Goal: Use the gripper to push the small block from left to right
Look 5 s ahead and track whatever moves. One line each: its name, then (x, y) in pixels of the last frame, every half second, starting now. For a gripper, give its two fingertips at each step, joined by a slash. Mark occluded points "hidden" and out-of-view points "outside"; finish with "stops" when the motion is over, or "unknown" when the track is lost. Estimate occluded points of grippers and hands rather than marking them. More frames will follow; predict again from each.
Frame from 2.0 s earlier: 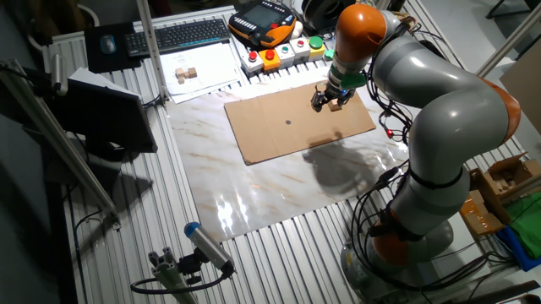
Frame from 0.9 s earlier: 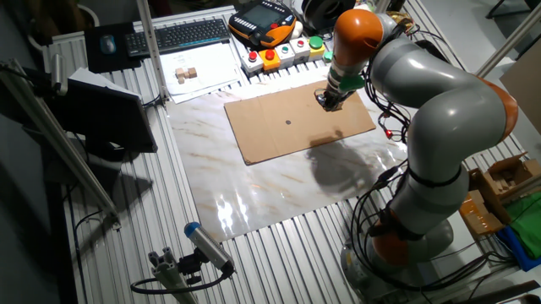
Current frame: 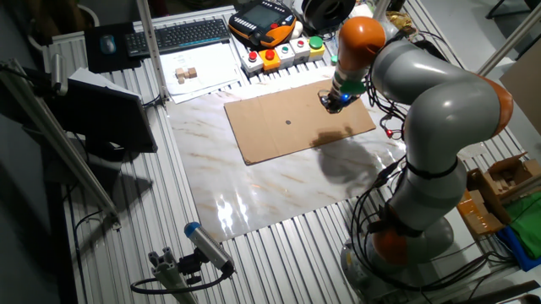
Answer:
gripper: (331, 111)/(331, 111) (333, 113)/(333, 113) (338, 113)/(338, 113) (341, 114)/(341, 114) (341, 114)/(341, 114) (341, 114)/(341, 114) (342, 111)/(342, 111) (345, 103)/(345, 103) (347, 100)/(347, 100) (352, 98)/(352, 98) (352, 98)/(352, 98)

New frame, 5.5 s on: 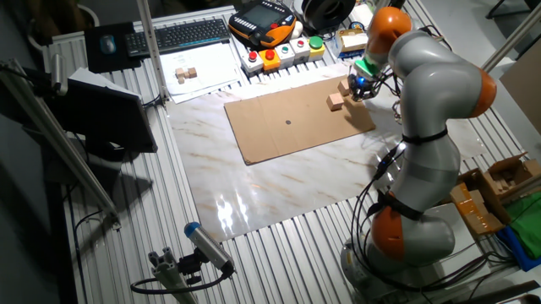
gripper: (352, 99)/(352, 99) (352, 98)/(352, 98) (352, 96)/(352, 96) (352, 95)/(352, 95) (354, 97)/(354, 97) (354, 97)/(354, 97) (353, 93)/(353, 93) (350, 89)/(350, 89) (348, 84)/(348, 84) (346, 82)/(348, 85) (343, 77)/(350, 87)

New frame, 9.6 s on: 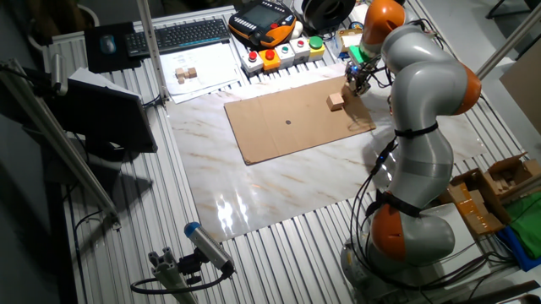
light wooden cube: (335, 101) (335, 101) (335, 101) (335, 101) (333, 102) (331, 103) (329, 103) (327, 103) stops
small wooden block: (349, 89) (350, 92) (349, 96) (346, 97) (344, 98) (342, 98) (340, 97) (338, 97) stops
gripper: (346, 84)/(351, 94) (346, 87)/(351, 96) (345, 90)/(350, 99) (342, 91)/(348, 100) (340, 92)/(346, 101) (338, 91)/(343, 101) (336, 91)/(341, 101) (333, 92)/(339, 101) stops

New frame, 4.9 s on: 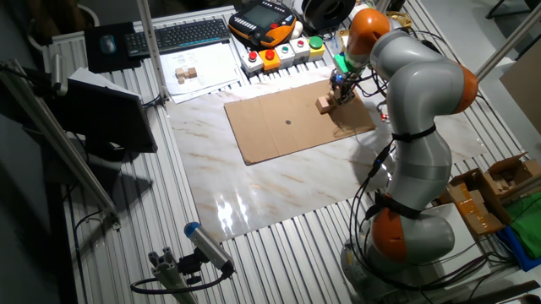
light wooden cube: (324, 105) (324, 105) (324, 105) (324, 105) (321, 105) (318, 105) (314, 106) (309, 108) (306, 109) (301, 110) (297, 112)
small wooden block: (335, 98) (336, 99) (336, 99) (335, 98) (332, 99) (328, 100) (324, 101) (320, 103) (316, 104) (311, 105) (306, 106)
gripper: (331, 92)/(336, 102) (331, 92)/(336, 102) (331, 92)/(336, 102) (330, 93)/(335, 103) (328, 94)/(333, 103) (324, 95)/(329, 104) (320, 95)/(325, 105) (316, 98)/(321, 107) (312, 97)/(317, 107) (309, 99)/(313, 108) (304, 99)/(309, 109)

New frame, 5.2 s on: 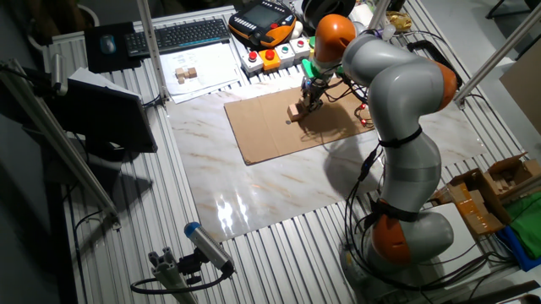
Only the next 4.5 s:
light wooden cube: (295, 112) (293, 112) (292, 112) (291, 112) (291, 113) (290, 114) (288, 114) (285, 116) (282, 117) (279, 117)
small wooden block: (304, 106) (302, 106) (301, 107) (301, 107) (300, 108) (299, 108) (298, 108) (294, 109) (291, 110) (288, 110)
gripper: (303, 99)/(307, 109) (300, 99)/(304, 109) (299, 99)/(303, 109) (299, 99)/(303, 109) (299, 99)/(304, 109) (298, 100)/(303, 110) (294, 102)/(300, 111) (290, 102)/(296, 111) (289, 103)/(295, 112) (287, 104)/(292, 113)

